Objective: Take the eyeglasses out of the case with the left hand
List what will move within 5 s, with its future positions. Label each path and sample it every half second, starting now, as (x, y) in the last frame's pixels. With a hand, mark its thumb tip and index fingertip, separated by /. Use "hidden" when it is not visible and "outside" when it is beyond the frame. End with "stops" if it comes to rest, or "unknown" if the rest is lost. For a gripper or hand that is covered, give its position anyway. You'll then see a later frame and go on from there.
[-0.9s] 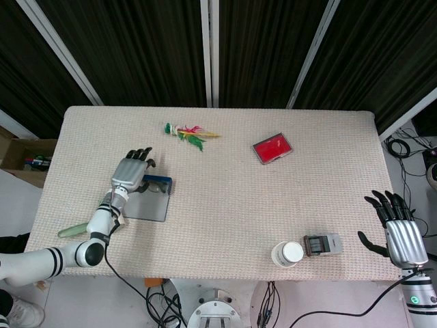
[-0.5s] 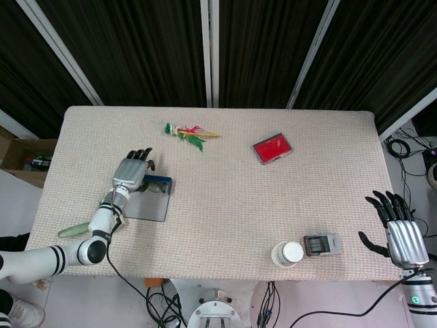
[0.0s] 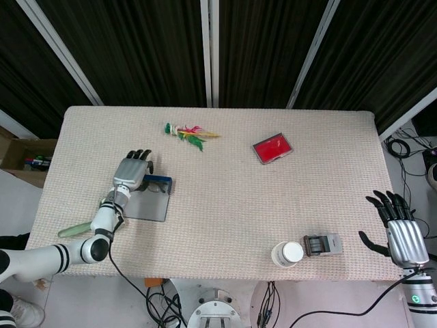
grey and blue eyeglasses case: (147, 197) (150, 193) (165, 181) (172, 174) stops
thin-framed eyeglasses: (150, 186) (152, 181) (163, 185) (169, 185) (169, 184) (169, 184) (169, 185) (169, 185) (183, 210) (204, 226) (208, 230)
left robot hand: (147, 182)/(152, 173) (150, 178)/(153, 169) (165, 167)/(167, 158) (169, 165)/(172, 147) (166, 177)/(169, 159) (164, 187)/(167, 176) (166, 185)/(168, 179) (166, 185)/(166, 180) (181, 209)/(183, 203) (200, 223)/(209, 210) (145, 196)/(151, 174)

